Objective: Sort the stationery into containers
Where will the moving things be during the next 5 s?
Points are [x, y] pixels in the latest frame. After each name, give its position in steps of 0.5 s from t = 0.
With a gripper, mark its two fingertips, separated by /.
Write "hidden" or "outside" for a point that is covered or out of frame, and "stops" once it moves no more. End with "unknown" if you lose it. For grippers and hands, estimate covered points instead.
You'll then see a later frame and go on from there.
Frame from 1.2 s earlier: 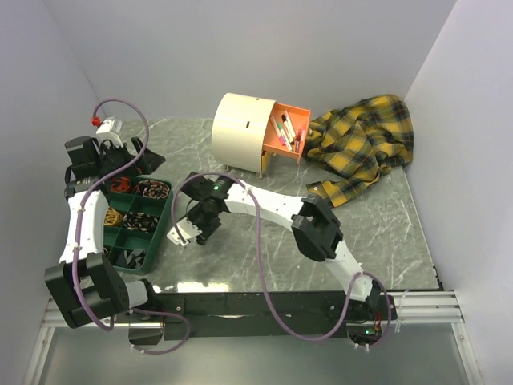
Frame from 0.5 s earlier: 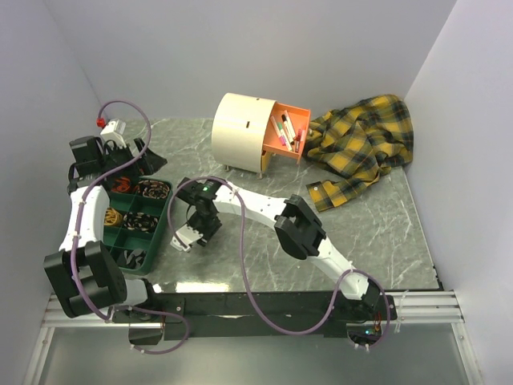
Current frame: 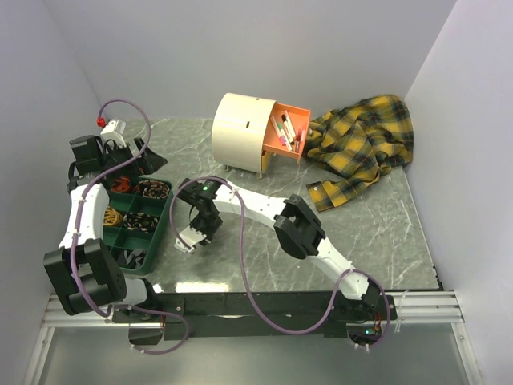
black and orange highlighter: hidden hidden hidden hidden hidden [293, 117] [292, 120] [291, 119] [285, 118] [277, 116] hidden
orange drawer: [285, 130] [285, 130] [285, 130] [285, 130] [285, 130] [285, 130] [285, 130] [285, 130] [278, 129] [266, 126] [259, 125]
robot's left gripper: [147, 163]/[166, 160] [145, 159]/[165, 157] [146, 154]/[167, 154] [151, 139]/[172, 141] [164, 128]/[182, 128] [178, 120]/[195, 120] [187, 114]/[203, 115] [197, 116]/[210, 117] [201, 114]/[213, 116] stops
robot's right gripper: [211, 235]/[207, 233] [216, 230]/[212, 226] [221, 151]/[222, 144] [272, 103]/[276, 98] [287, 106]/[292, 104] [285, 103]/[295, 102] [323, 114]/[323, 114] [314, 122]/[314, 122] [301, 124]/[301, 124] [285, 122]/[285, 122] [271, 119]/[271, 119]

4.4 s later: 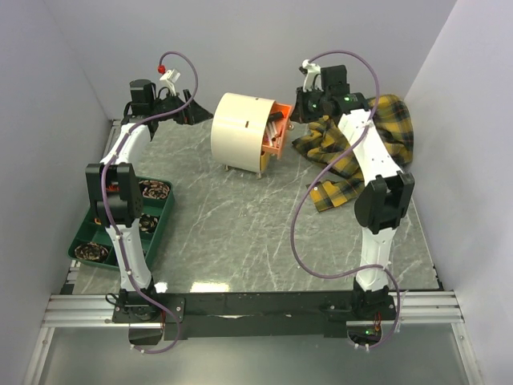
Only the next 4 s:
orange drawer: [268, 127] [261, 126] [253, 124] [253, 124] [253, 124] [246, 124] [234, 124] [222, 129] [222, 129]
cream rounded drawer cabinet: [243, 133] [243, 133] [243, 133] [243, 133] [243, 133] [240, 132] [233, 132] [223, 136] [223, 136]
robot's left gripper: [202, 114]/[213, 115] [202, 114]/[213, 115] [181, 123]/[199, 124] [190, 132]/[210, 139] [201, 134]/[220, 142] [195, 129]/[215, 138] [177, 119]/[199, 127] [167, 116]/[190, 122] [139, 122]/[166, 124]
robot's right gripper: [290, 119]/[290, 119] [273, 119]/[273, 119] [277, 128]/[284, 127] [296, 109]/[305, 109] [279, 105]/[286, 105] [274, 113]/[279, 113] [264, 131]/[268, 130] [257, 139]/[261, 137] [272, 137]/[289, 134]

